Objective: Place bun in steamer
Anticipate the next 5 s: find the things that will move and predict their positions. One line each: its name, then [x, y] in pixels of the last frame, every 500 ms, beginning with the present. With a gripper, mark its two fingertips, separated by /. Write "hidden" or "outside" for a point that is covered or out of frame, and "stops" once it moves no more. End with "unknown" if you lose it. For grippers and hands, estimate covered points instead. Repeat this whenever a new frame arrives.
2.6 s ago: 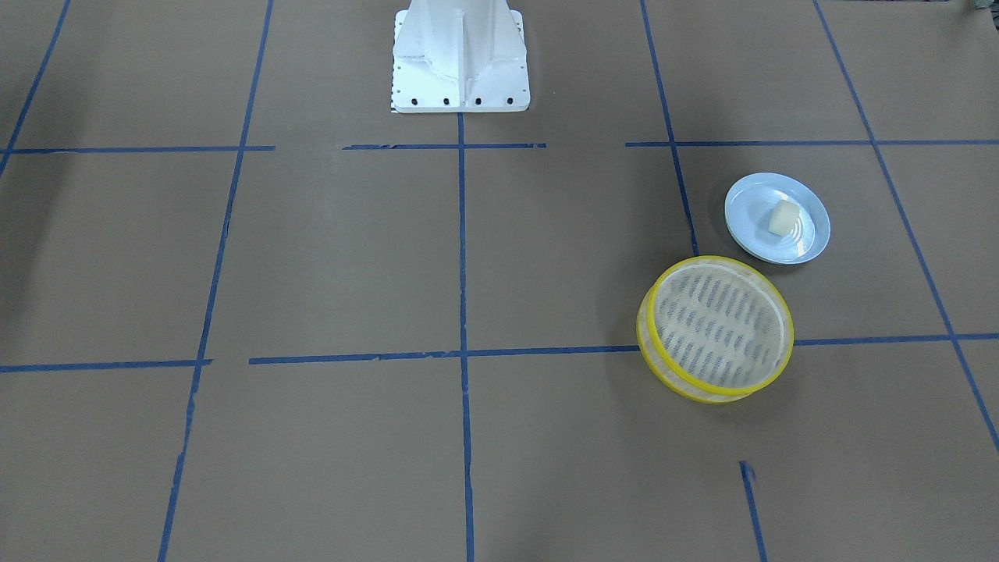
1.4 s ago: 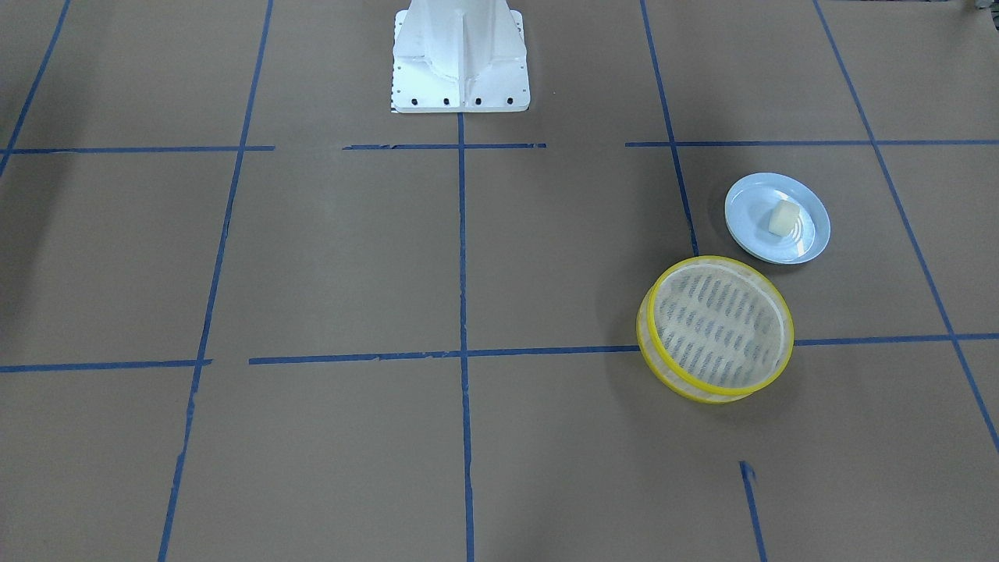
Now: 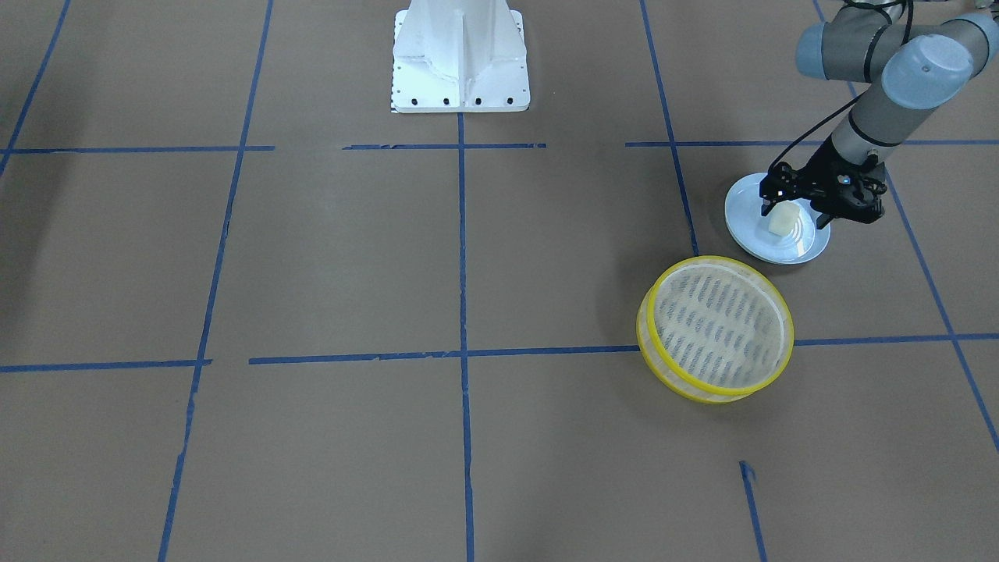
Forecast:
white bun: [784, 217] [784, 217] [784, 217] [784, 217] [784, 217] [784, 217] [782, 217] [776, 220] [763, 228] [758, 265] [752, 303]
robot's left gripper: [814, 227]/[763, 214] [811, 214]/[764, 201] [811, 217]/[764, 205] [808, 222]/[763, 210] [803, 225]/[761, 214] [798, 226]/[762, 216] [791, 225]/[763, 218] [778, 224]/[760, 219] [761, 231]/[747, 228] [767, 253]/[753, 251] [750, 308]/[735, 310]

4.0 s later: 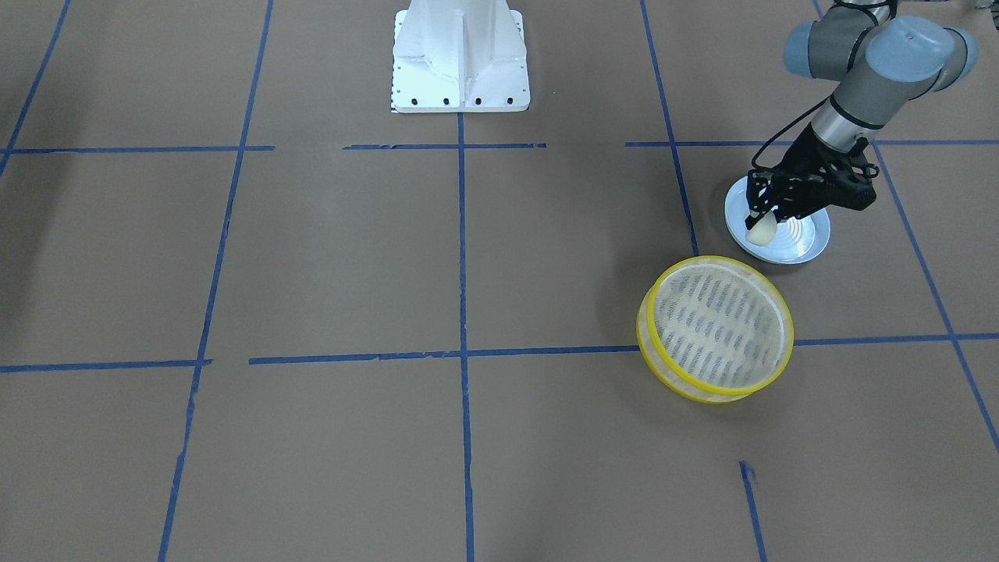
white bun: [763, 228] [758, 265] [752, 303] [730, 317] [717, 317] [714, 316] stops
robot's left gripper: [761, 231]/[747, 228] [767, 253]/[753, 251] [750, 308]/[735, 310] [725, 315]/[710, 319] [716, 314]/[699, 318] [716, 312]/[698, 317] [719, 309]/[694, 315] [729, 303]/[686, 312] [782, 295]/[727, 300] [910, 275]/[846, 272] outside

